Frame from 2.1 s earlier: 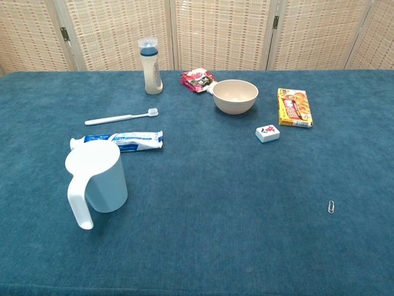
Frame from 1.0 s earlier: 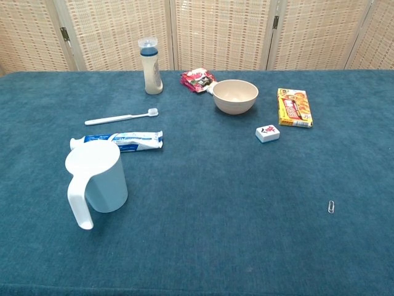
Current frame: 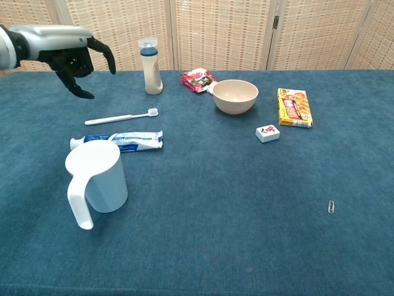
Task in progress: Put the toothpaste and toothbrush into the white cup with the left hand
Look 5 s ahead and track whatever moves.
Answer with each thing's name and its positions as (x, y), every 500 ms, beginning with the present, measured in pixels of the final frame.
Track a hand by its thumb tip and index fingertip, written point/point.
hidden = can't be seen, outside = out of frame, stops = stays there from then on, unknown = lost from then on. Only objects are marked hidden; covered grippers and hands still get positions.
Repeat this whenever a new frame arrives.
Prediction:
blue and white toothpaste tube: (117, 142) (117, 142) (117, 142) (120, 144) (120, 144) (117, 136) (101, 104) (81, 66) (61, 56) (57, 78) (65, 104)
left five-fingered robot hand: (93, 97)/(113, 73) (122, 131)/(141, 110) (123, 146)/(141, 125) (127, 155)/(143, 137) (128, 153)/(140, 136) (129, 142)/(136, 125) (104, 103)/(108, 81) (75, 63)/(75, 38) (49, 50)/(62, 25) (44, 77)/(62, 54) (57, 108)/(73, 88)

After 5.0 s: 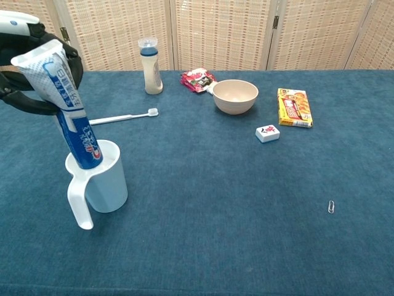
blue and white toothpaste tube: (65, 106) (77, 127) (84, 136) (77, 141) (80, 138) stops
left five-fingered robot hand: (58, 110)/(74, 90) (69, 129)/(86, 111) (70, 129)/(96, 115) (44, 68)/(75, 44) (42, 38)/(59, 22) (78, 70)/(89, 61) (95, 96)/(108, 95) (108, 109)/(121, 110) (117, 115)/(128, 116) (120, 115)/(131, 118) (115, 106)/(124, 109)

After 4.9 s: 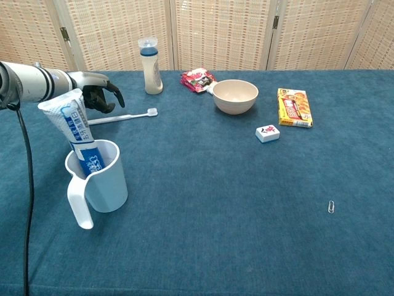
white toothbrush: (121, 118) (123, 121) (122, 123) (121, 124) (121, 125) (120, 125) (121, 126) (114, 118) (93, 92) (53, 51) (11, 31)
left five-fingered robot hand: (114, 104)/(123, 107) (119, 115)/(127, 118) (118, 116)/(127, 114) (114, 122)/(120, 115) (118, 128)/(122, 122) (120, 129)/(122, 124) (122, 131)/(124, 126) (119, 122)/(119, 115) (97, 94)/(96, 87) (54, 53)/(54, 46) (13, 15)/(17, 11)

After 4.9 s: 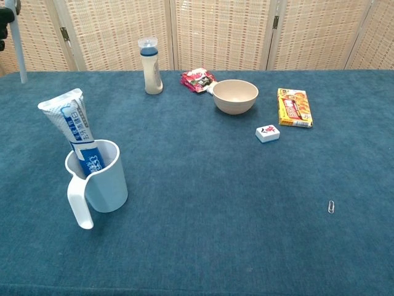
white toothbrush: (14, 26) (2, 53) (1, 60) (23, 61) (27, 65) (34, 70) (48, 85) (67, 122) (94, 153) (114, 151) (114, 151)
left five-fingered robot hand: (13, 15)/(17, 11) outside (1, 69)/(8, 49) (25, 74)/(31, 65) (32, 78)/(35, 72) (40, 85)/(41, 78) (54, 100)/(54, 92) (62, 114)/(66, 103) (46, 100)/(58, 84) (23, 78)/(39, 57) outside

